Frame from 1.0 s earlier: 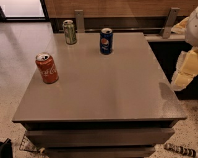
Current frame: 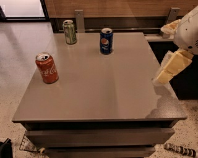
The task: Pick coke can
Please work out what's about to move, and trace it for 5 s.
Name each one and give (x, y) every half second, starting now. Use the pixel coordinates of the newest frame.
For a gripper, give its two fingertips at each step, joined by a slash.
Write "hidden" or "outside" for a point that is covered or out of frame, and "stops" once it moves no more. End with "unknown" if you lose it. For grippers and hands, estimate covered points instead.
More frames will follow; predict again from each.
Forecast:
robot gripper: (154, 83)/(161, 29) (128, 76)/(141, 29) (104, 68)/(123, 26) (87, 64)/(110, 23) (79, 66)/(102, 26) (72, 70)/(94, 33) (62, 76)/(83, 39) (52, 82)/(72, 46) (46, 84)/(64, 50) (41, 81)/(58, 50) (37, 75)/(51, 51)

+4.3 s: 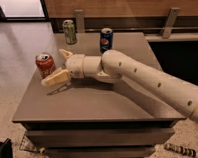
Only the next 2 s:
robot gripper: (42, 83)/(60, 50) (39, 77)/(53, 51) (35, 71)/(46, 51) (32, 67)/(41, 52) (32, 67)/(41, 53)

